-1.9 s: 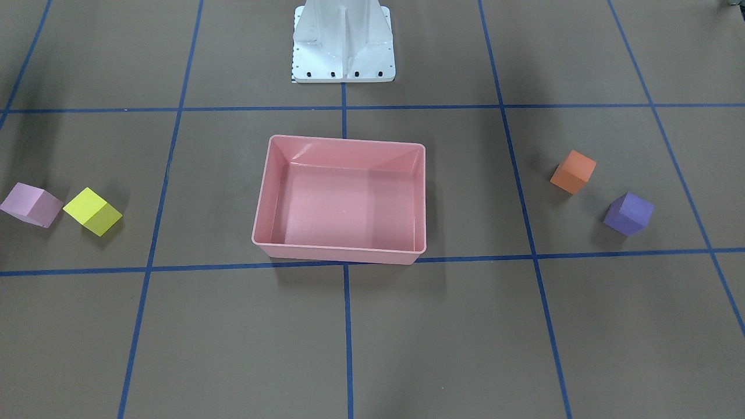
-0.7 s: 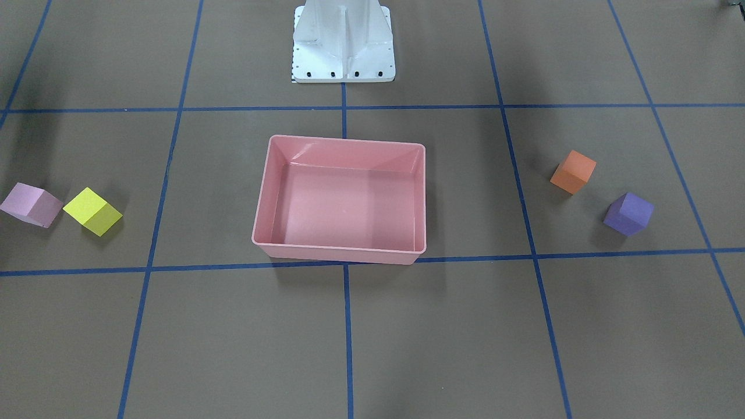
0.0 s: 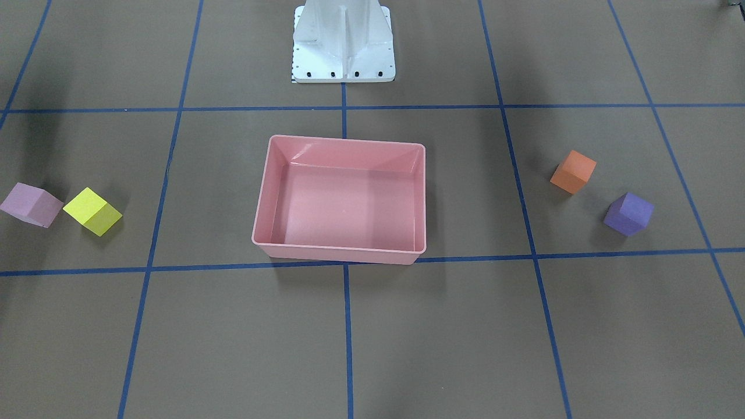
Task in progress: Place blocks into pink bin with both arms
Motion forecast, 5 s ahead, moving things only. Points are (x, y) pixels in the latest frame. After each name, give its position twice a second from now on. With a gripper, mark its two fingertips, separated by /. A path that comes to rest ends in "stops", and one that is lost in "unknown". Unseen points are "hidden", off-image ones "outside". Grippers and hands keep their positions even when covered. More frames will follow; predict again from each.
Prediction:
light pink block: (33, 205) (33, 205) (33, 205) (33, 205) (33, 205) (33, 205) (48, 200) (95, 187) (175, 176) (268, 166) (288, 179)
robot's left gripper: outside outside outside outside outside outside outside/(713, 124) (679, 133)/(648, 142) (624, 147)/(595, 163) (619, 149)/(591, 167) (612, 154)/(586, 174)
robot's right gripper: outside (7, 190)/outside (37, 205)/outside (41, 208)/(3, 200) (46, 208)/(8, 200) (42, 208)/(16, 203) (48, 201)/(23, 197) (82, 187)/(56, 182) (232, 168)/(208, 162) (308, 163)/(284, 158) (318, 161)/(294, 159)

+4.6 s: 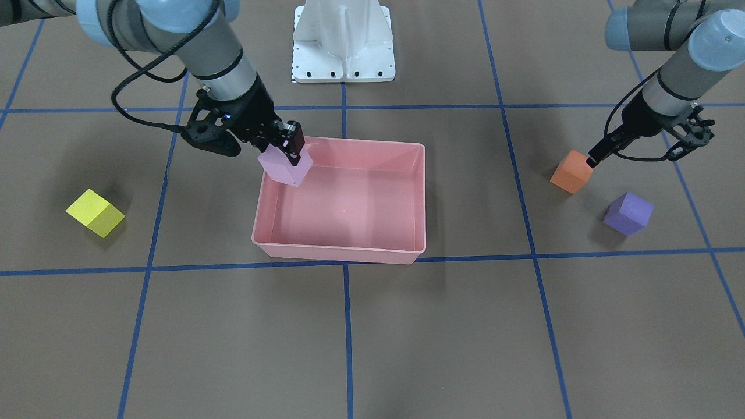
light pink block: (285, 164) (288, 182) (291, 200) (293, 213) stops
orange block: (573, 172) (573, 172) (573, 172) (571, 173) (565, 174) (552, 174) (491, 166) (439, 169) (390, 175) (370, 178) (369, 179)
robot's left gripper: (617, 149)/(590, 168) (610, 156)/(585, 177) (596, 158)/(572, 180) (587, 157)/(563, 178) (584, 159)/(563, 178) (550, 163)/(533, 177) (476, 147)/(455, 161) (407, 140)/(381, 153) (385, 161)/(361, 174) (376, 164)/(353, 177) (373, 163)/(349, 175)
robot's right gripper: (312, 162)/(288, 158) (318, 162)/(294, 160) (327, 166)/(290, 163) (330, 165)/(289, 162) (300, 165)/(257, 161) (197, 184)/(154, 177) (108, 206)/(61, 199) (89, 217)/(44, 205) (90, 222)/(50, 205) (105, 220)/(68, 202) (106, 219)/(69, 201)

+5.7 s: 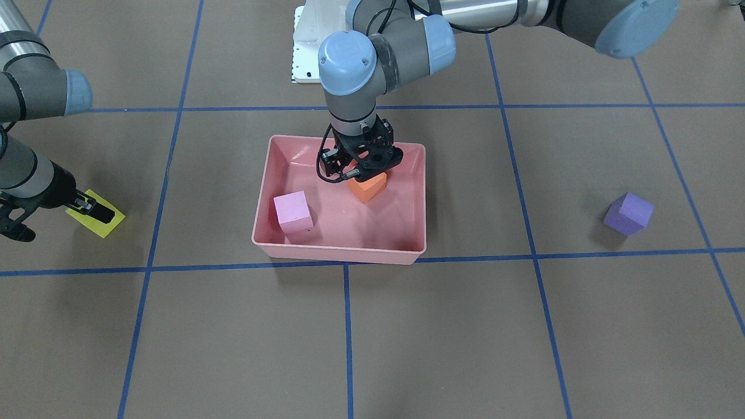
yellow block: (93, 212) (135, 200) (192, 183) (255, 167) (316, 158) (317, 169) (317, 176) stops
purple block: (629, 214) (629, 214) (629, 214) (629, 214) (629, 214) (629, 214) (629, 214) (629, 214) (629, 214) (586, 211) (538, 207)
robot's left gripper: (377, 159)/(342, 176) (375, 158)/(340, 174) (404, 157)/(364, 169) (515, 171)/(474, 178) (594, 182)/(553, 188) (636, 191)/(595, 203) (645, 201)/(614, 220) (653, 203)/(626, 224) (651, 204)/(626, 227) (638, 211)/(621, 227) (580, 208)/(567, 227)
robot's right gripper: (112, 218)/(76, 200) (114, 217)/(92, 206) (155, 198)/(130, 184) (281, 162)/(257, 149) (331, 159)/(308, 150) (333, 165)/(311, 156) (340, 167)/(305, 153) (340, 165)/(303, 152) (338, 162)/(301, 150) (305, 169)/(267, 155) (215, 183)/(175, 170)

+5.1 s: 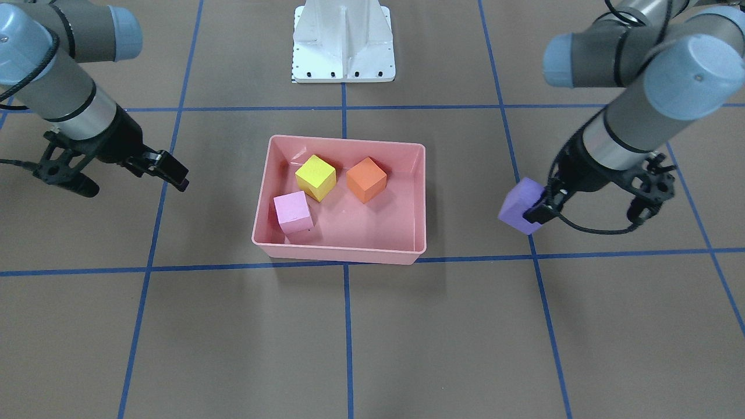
purple block: (525, 206) (465, 209) (405, 212) (363, 215) (362, 220) stops
robot's left gripper: (548, 199)/(534, 219) (415, 173)/(395, 191) (376, 197)/(355, 212) (376, 207)/(356, 222) (379, 194)/(344, 217) (462, 150)/(422, 159) (601, 140)/(555, 139) (739, 168)/(690, 160) outside/(725, 153) outside/(728, 150) outside
robot's right gripper: (190, 186)/(150, 174) (145, 190)/(104, 179) (141, 192)/(99, 181) (141, 193)/(100, 182) (137, 194)/(95, 183) (69, 187)/(22, 181) outside outside outside outside outside

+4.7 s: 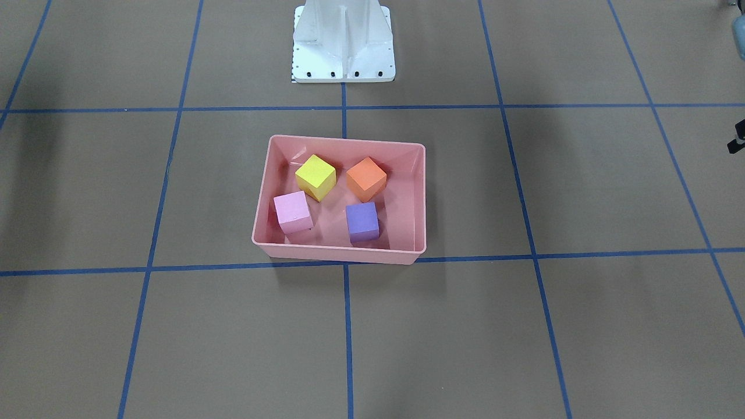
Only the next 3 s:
robot's left gripper: outside/(735, 149) outside outside/(742, 140) outside/(741, 138) outside outside outside

